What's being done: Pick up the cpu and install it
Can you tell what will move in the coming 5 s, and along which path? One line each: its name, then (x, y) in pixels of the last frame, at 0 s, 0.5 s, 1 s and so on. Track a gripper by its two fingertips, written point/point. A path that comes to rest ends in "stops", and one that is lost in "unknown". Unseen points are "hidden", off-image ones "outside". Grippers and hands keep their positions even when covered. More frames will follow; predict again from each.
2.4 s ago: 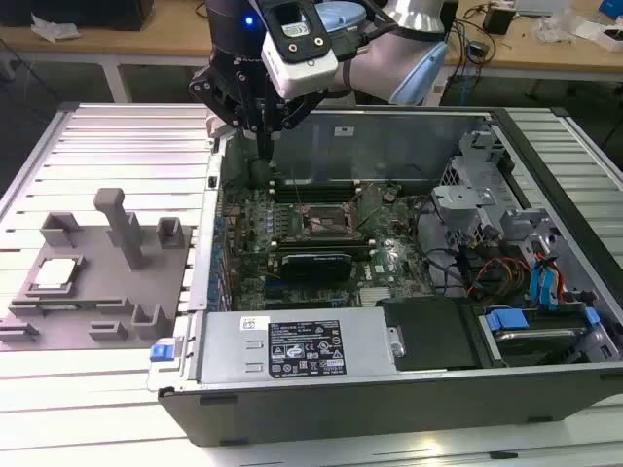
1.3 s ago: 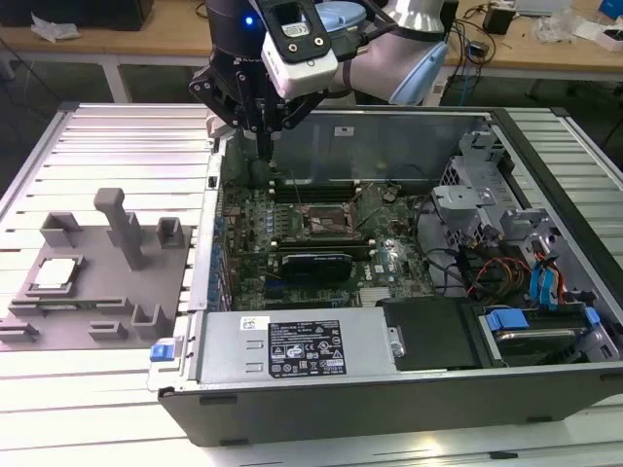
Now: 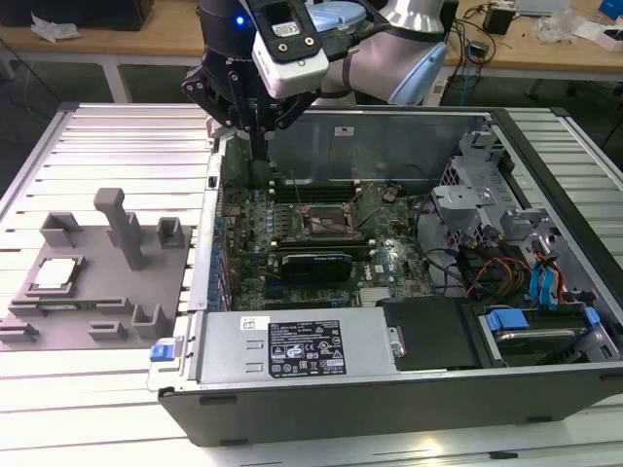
gripper: (259, 157)/(258, 157) (255, 157)/(254, 157) (252, 157)/(252, 157) (248, 157)/(247, 157) (242, 157)/(241, 157) (235, 157)/(234, 157) (227, 157)/(227, 157) (221, 157)/(220, 157) (215, 157)/(214, 157) (207, 157)/(207, 157) (199, 157)/(199, 157)

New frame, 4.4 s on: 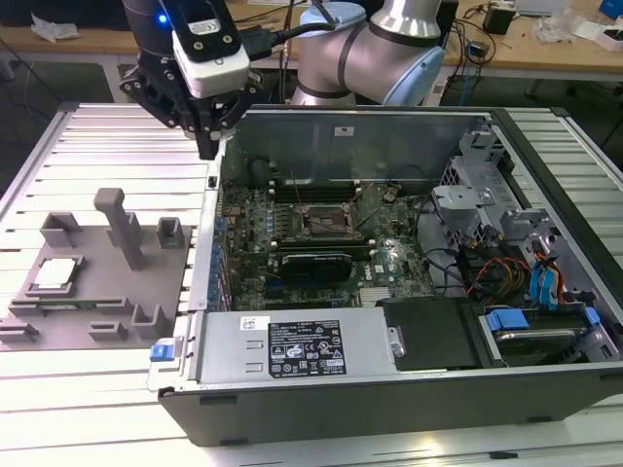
gripper: (209, 157)/(208, 157) (201, 157)/(200, 157) (190, 157)/(189, 157) (181, 157)/(180, 157) (173, 157)/(172, 157) (162, 157)/(161, 157) (150, 157)/(150, 157) (140, 157)/(139, 157) (129, 157)/(128, 157) (112, 158)/(112, 158) (100, 158)/(100, 158)

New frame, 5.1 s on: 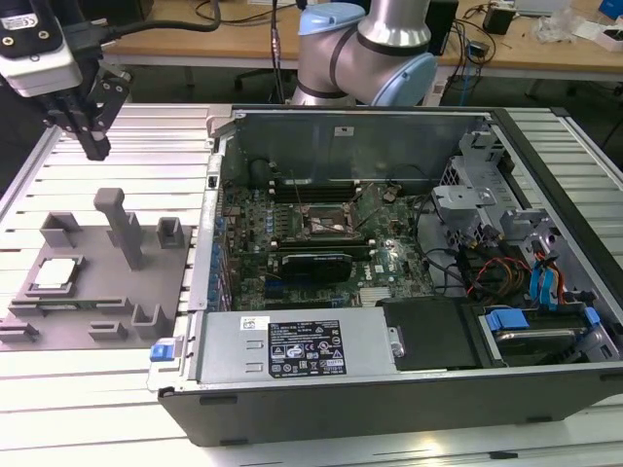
gripper: (99, 158)/(98, 158) (90, 158)/(90, 158) (85, 159)/(84, 159) (79, 164)/(79, 164) (71, 168)/(70, 168) (62, 172)/(62, 172) (55, 177)/(54, 177) (49, 183)/(49, 183) (47, 191)/(46, 191) (45, 202)/(45, 202) (46, 208)/(46, 208)

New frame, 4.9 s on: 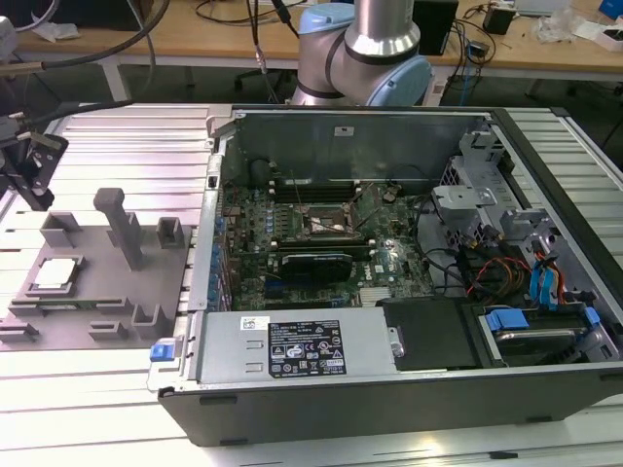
gripper: (46, 207)/(46, 207) (46, 208)/(46, 208) (46, 208)/(46, 208) (47, 210)/(47, 210) (50, 216)/(49, 216) (51, 223)/(50, 223) (48, 233)/(47, 233) (48, 239)/(47, 239) (49, 246)/(48, 246) (50, 253)/(49, 253) (50, 262)/(49, 262)

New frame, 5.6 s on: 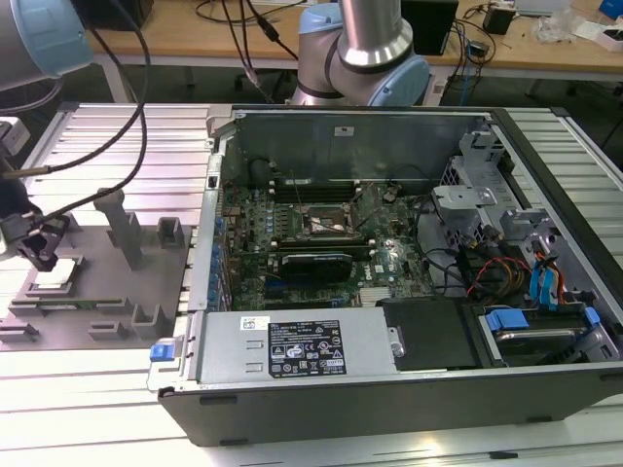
gripper: (51, 268)/(51, 268) (54, 273)/(53, 273) (55, 274)/(54, 274) (55, 272)/(54, 272) (53, 272)/(53, 272) (55, 272)/(51, 272) (68, 272)/(35, 271) (71, 273)/(34, 272) (72, 273)/(36, 272) stops

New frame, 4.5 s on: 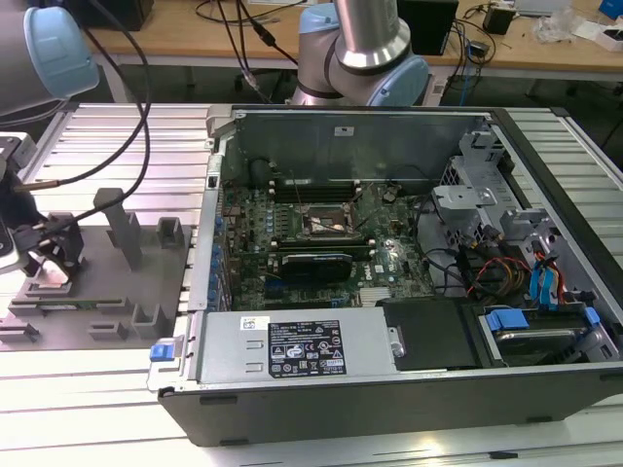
silver square CPU: (56, 271) (56, 271) (56, 271) (55, 271) (53, 270) (52, 269) (50, 268) (49, 266) stops

